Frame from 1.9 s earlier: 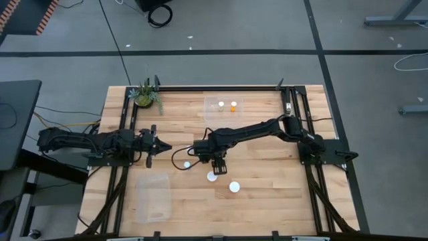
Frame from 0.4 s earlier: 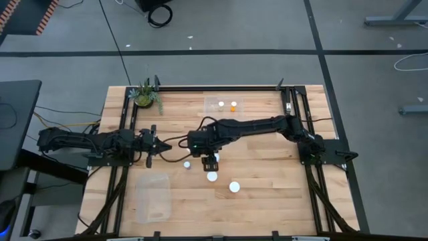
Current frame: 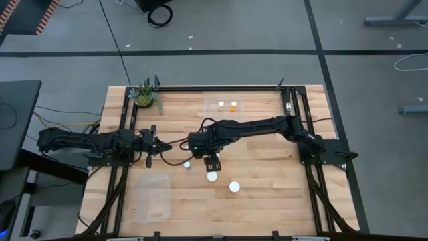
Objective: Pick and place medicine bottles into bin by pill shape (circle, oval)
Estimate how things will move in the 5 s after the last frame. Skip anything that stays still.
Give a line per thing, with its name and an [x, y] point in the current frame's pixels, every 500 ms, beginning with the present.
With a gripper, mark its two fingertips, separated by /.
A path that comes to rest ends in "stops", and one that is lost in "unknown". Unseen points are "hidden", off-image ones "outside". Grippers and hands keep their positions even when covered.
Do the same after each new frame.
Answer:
robot's left gripper: [172, 147]/[172, 148] [172, 146]/[172, 148] [172, 147]/[172, 147] [172, 139]/[172, 141] [174, 137]/[175, 141] [177, 138]/[179, 144] [181, 142]/[184, 150] [185, 145]/[188, 155] [189, 146]/[191, 156] [190, 147]/[192, 154] [190, 148]/[192, 152]
robot's right gripper: [207, 161]/[206, 150] [200, 151]/[198, 141] [201, 133]/[199, 125] [215, 111]/[214, 102] [230, 108]/[230, 98] [253, 100]/[254, 89] [254, 109]/[256, 99] [260, 113]/[261, 103] [265, 119]/[266, 111] [263, 124]/[264, 119] [263, 126]/[264, 120]

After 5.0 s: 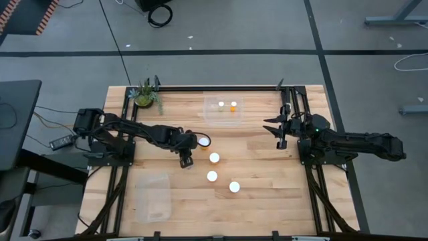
robot's left gripper: [190, 148]/[192, 152] [190, 145]/[192, 149] [196, 131]/[198, 136] [209, 111]/[211, 116] [225, 103]/[227, 108] [229, 108]/[231, 112] [227, 113]/[229, 117] [227, 113]/[229, 118] [226, 113]/[228, 120] [226, 109]/[229, 118] [213, 124]/[214, 132]

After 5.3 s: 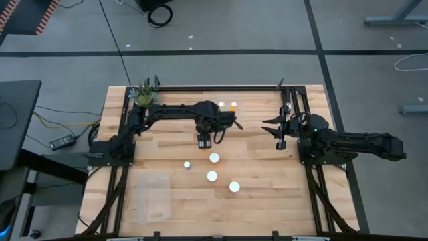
small purple medicine bottle: [187, 165] [187, 165] hidden hidden hidden hidden hidden hidden [219, 120] [223, 112] [229, 99]
robot's left gripper: [201, 129]/[202, 136] [183, 137]/[185, 144] [177, 153]/[179, 160] [178, 166]/[181, 174] [185, 163]/[189, 170] [187, 164]/[189, 168] [192, 160]/[193, 164] [204, 147]/[205, 151] [215, 126]/[217, 130] [224, 107]/[226, 110] [229, 98]/[231, 101]

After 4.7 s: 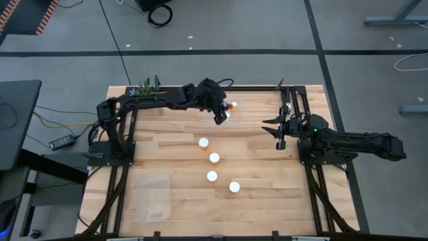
robot's left gripper: [226, 103]/[228, 107] [229, 97]/[231, 101] [218, 109]/[220, 113] [214, 113]/[217, 117] [213, 114]/[216, 118] [213, 114]/[215, 118] [218, 112]/[220, 116] [219, 113]/[221, 117] [215, 113]/[219, 120] [216, 110]/[220, 117] [219, 120]/[220, 128]

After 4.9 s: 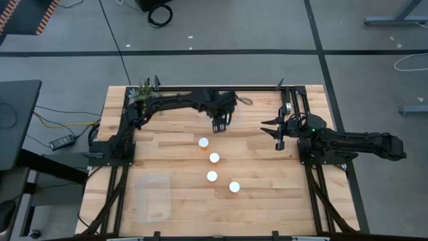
robot's left gripper: [220, 113]/[222, 121] [211, 136]/[212, 145] [214, 133]/[215, 143] [219, 135]/[221, 146] [215, 136]/[216, 146] [216, 138]/[217, 148] [216, 132]/[217, 142] [209, 135]/[212, 145] [204, 137]/[207, 148] [204, 141]/[206, 149] [203, 142]/[205, 151]

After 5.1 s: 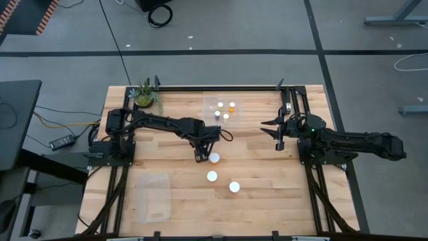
robot's left gripper: [202, 143]/[203, 151] [198, 149]/[200, 157] [195, 154]/[197, 163] [195, 154]/[197, 162] [193, 160]/[195, 169] [188, 168]/[190, 177] [180, 184]/[184, 193] [170, 190]/[175, 199] [154, 190]/[161, 198] [147, 191]/[155, 198] [148, 194]/[156, 201]

